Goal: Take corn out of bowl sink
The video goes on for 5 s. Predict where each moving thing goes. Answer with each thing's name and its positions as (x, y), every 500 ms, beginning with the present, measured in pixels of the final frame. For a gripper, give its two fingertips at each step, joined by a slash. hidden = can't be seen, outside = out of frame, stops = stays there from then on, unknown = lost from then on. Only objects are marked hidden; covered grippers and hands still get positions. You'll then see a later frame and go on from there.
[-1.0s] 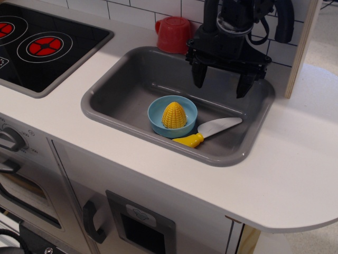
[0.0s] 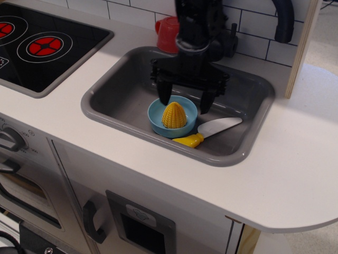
yellow toy corn: (174, 116) (174, 116) (174, 116) (173, 116) (172, 115) (169, 115) (169, 115) (173, 106) (182, 102) (193, 100) (188, 79)
black robot gripper: (164, 104)/(203, 113) (157, 108)/(195, 116) (148, 105)/(185, 113) (148, 110)/(186, 117) (149, 111)/(186, 117) (156, 114)/(182, 119) (157, 114)/(183, 119) (160, 106)/(187, 109) (167, 102)/(195, 104) (178, 100)/(207, 101) (174, 80)/(201, 79)

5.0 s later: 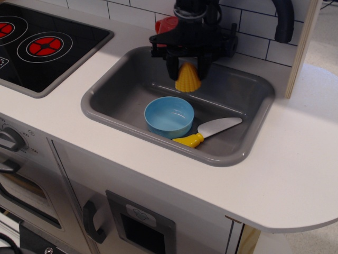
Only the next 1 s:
yellow toy corn: (188, 79) (166, 83) (150, 94)
black robot gripper: (174, 80)/(201, 79) (154, 80)/(182, 81) (138, 85)/(168, 86)

